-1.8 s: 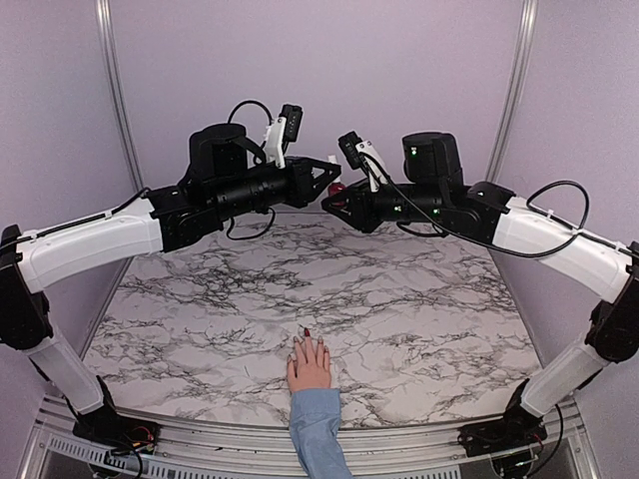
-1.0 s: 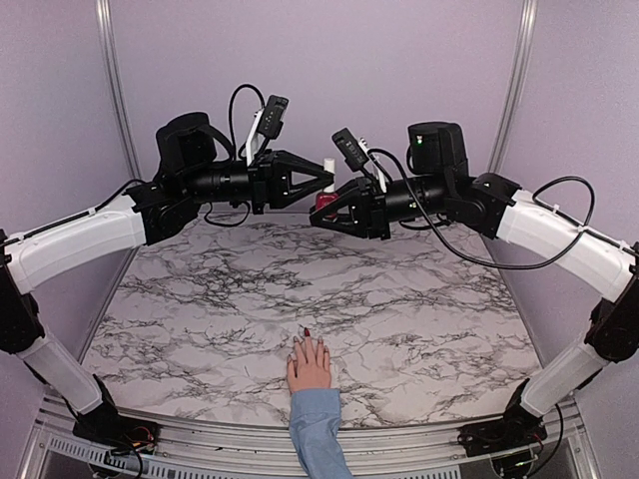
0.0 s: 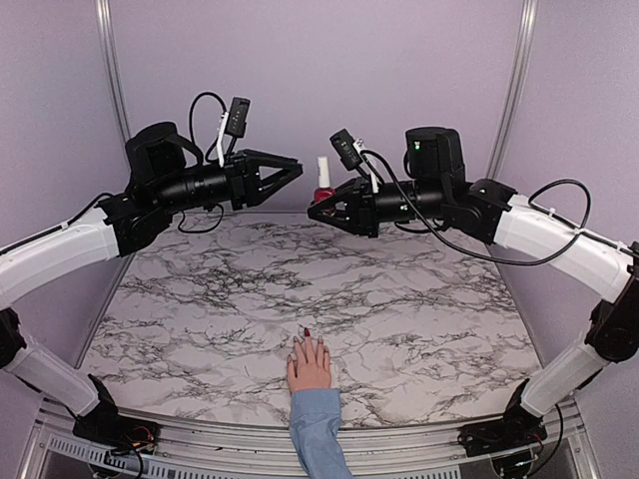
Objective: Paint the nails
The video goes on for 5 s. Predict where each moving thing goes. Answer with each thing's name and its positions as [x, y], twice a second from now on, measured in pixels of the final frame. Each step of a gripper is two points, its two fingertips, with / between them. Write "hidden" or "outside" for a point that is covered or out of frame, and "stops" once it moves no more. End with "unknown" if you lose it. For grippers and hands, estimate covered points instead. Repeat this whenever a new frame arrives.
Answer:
red nail polish bottle with white cap: [324, 191] [336, 183] [334, 186] [330, 189] [326, 188] [324, 188] [321, 187] [327, 172] [331, 172] [330, 177] [326, 183]
robot's left gripper: [295, 165]/[300, 170] [304, 173]/[316, 174] [316, 176]/[329, 176] [327, 177]/[332, 177] [324, 177]/[328, 177] [328, 174]/[329, 176] [325, 178]/[324, 181] [307, 162]/[314, 167] [309, 164]/[325, 167] [319, 168]/[334, 169] [325, 169]/[330, 169]
robot's right gripper: [310, 213]/[313, 208] [326, 201]/[332, 197] [321, 208]/[328, 205] [320, 211]/[326, 207] [314, 212]/[320, 208] [308, 212]/[311, 207] [305, 220]/[305, 215] [309, 192]/[313, 188] [318, 192]/[324, 189] [317, 199]/[323, 195] [315, 204]/[322, 200]

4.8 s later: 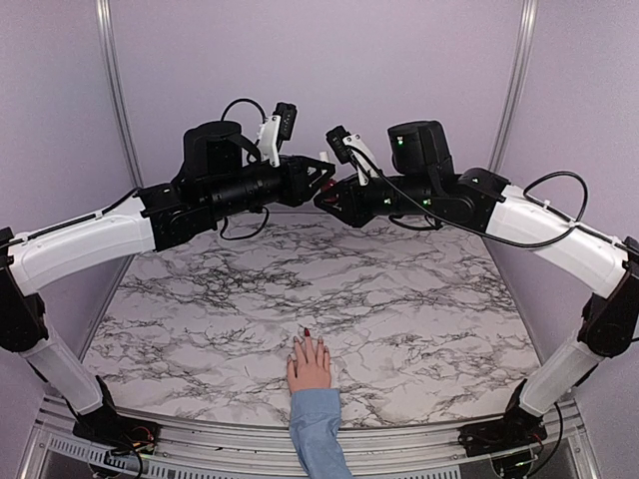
red nail polish bottle with white cap: [327, 181] [323, 187] [319, 193] [317, 196] [323, 192] [333, 188] [332, 192] [330, 197] [325, 198] stops
robot's left gripper: [322, 168]/[331, 168] [323, 174]/[327, 174] [324, 181]/[325, 183] [309, 176]/[313, 182] [300, 165]/[313, 168] [312, 183]/[330, 185] [319, 174]/[334, 175] [329, 180]/[334, 180] [325, 177]/[329, 178] [328, 176]/[328, 179] [324, 167]/[323, 176]
robot's right gripper: [315, 202]/[322, 199] [311, 209]/[317, 205] [305, 222]/[305, 217] [301, 224]/[302, 218] [309, 214]/[313, 209] [319, 211]/[326, 207] [318, 214]/[325, 210] [318, 220]/[324, 216] [310, 222]/[314, 216] [307, 228]/[305, 222] [304, 224]/[303, 217]

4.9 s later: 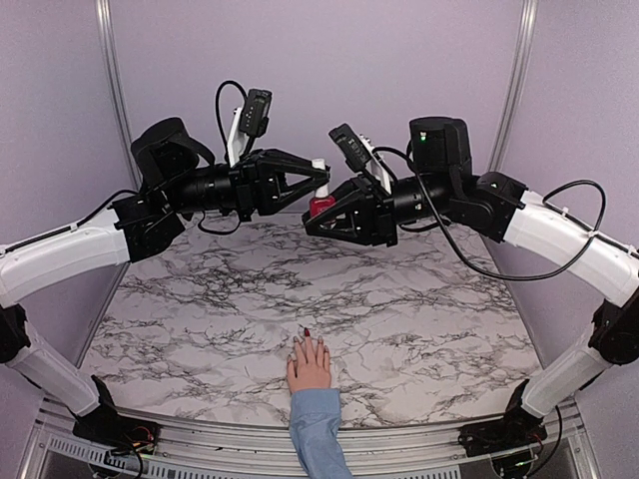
red nail polish bottle with white cap: [321, 198] [322, 188] [330, 186] [327, 190] [323, 194] [319, 194] [319, 199] [318, 197] [330, 184] [335, 186] [333, 191]
robot's left gripper: [326, 172]/[325, 177] [297, 160]/[307, 165] [307, 172]/[325, 175] [318, 178]/[333, 180] [325, 180]/[329, 181] [322, 179]/[324, 180] [325, 185]/[324, 188] [322, 180]/[321, 185] [301, 164]/[309, 169] [301, 172]/[315, 174] [325, 179]/[339, 182]
robot's right gripper: [307, 229]/[304, 222] [305, 214]/[309, 209] [317, 208]/[323, 204] [317, 212]/[323, 209] [312, 214]/[318, 210] [305, 216]/[309, 212] [304, 227]/[303, 222] [303, 228]/[302, 222] [311, 206]/[315, 201] [324, 203]/[331, 199] [322, 211]/[329, 208]

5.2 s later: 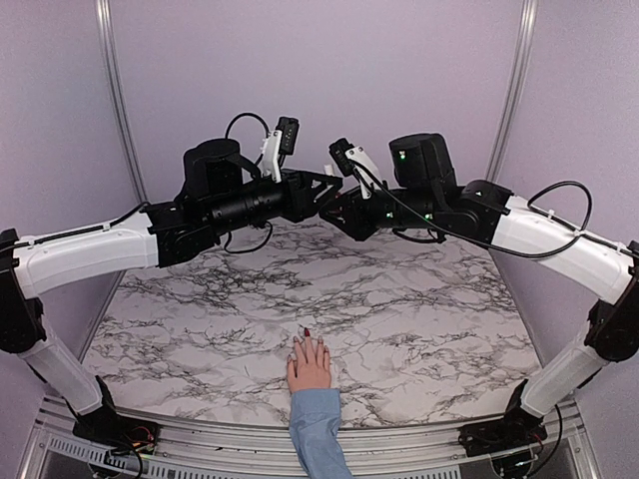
robot's left gripper: [329, 181]/[340, 182] [331, 180]/[336, 181] [332, 176]/[335, 177] [336, 171]/[336, 174] [332, 175]/[331, 178] [311, 168]/[315, 175] [307, 169]/[321, 173] [320, 181]/[332, 184] [325, 180]/[329, 181] [325, 181]/[328, 183] [327, 184]/[327, 187]
robot's right gripper: [321, 213]/[328, 210] [319, 215]/[326, 211] [316, 213]/[321, 208] [312, 213]/[313, 207] [311, 223]/[310, 216] [310, 212]/[313, 206] [319, 217]/[325, 213] [318, 213]/[325, 209] [316, 214]/[323, 210] [312, 216]/[317, 211] [307, 223]/[309, 217]

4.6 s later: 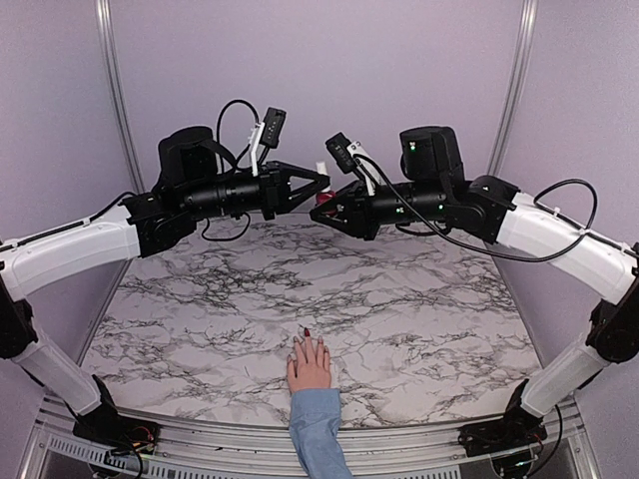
red nail polish bottle with white cap: [326, 195] [323, 198] [321, 201] [324, 199] [327, 203] [321, 212] [319, 214] [318, 216] [318, 220] [315, 228] [312, 238]
robot's left gripper: [324, 180]/[327, 182] [327, 185]/[326, 188] [319, 189]/[318, 192] [287, 169]/[297, 172] [311, 190]/[326, 191] [323, 191]/[327, 191] [323, 191]/[326, 192] [322, 191]/[324, 193] [310, 194]/[314, 202] [308, 206]/[310, 217] [310, 207]/[311, 216]
robot's right gripper: [311, 216]/[315, 211] [307, 226]/[307, 220] [306, 233]/[305, 227] [311, 219]/[315, 214] [320, 225]/[326, 221] [315, 232]/[321, 228] [308, 235]/[312, 230] [307, 240]/[309, 235] [308, 246]/[308, 240] [305, 257]/[306, 250] [303, 266]/[303, 259]

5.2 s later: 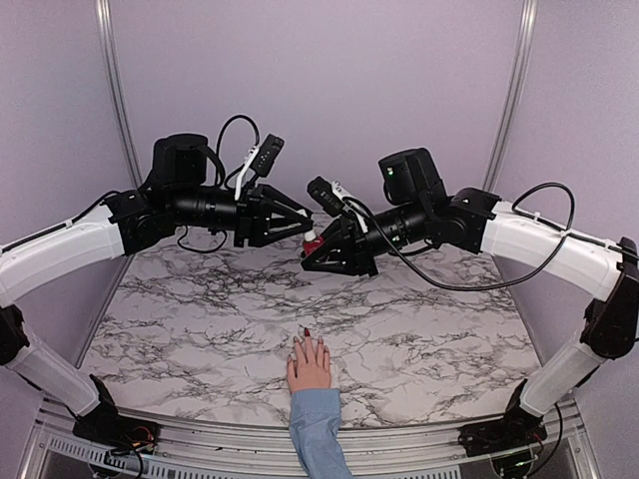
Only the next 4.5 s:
red nail polish bottle with white cap: [312, 238] [302, 239] [282, 245] [243, 271] [235, 295] [240, 305] stops
robot's left gripper: [309, 215]/[310, 225] [308, 224]/[309, 227] [279, 227]/[282, 229] [237, 260]/[241, 261] [231, 286]/[236, 287] [236, 296]/[241, 298] [235, 293]/[249, 296] [225, 260]/[258, 266] [222, 198]/[260, 198] [217, 224]/[251, 218]
robot's right gripper: [303, 266]/[303, 259] [303, 268]/[303, 257] [322, 253]/[328, 225] [337, 238]/[352, 214] [337, 240]/[354, 218] [337, 240]/[354, 218] [337, 240]/[354, 218] [337, 239]/[357, 220] [350, 213]/[377, 202] [390, 222]/[420, 223]

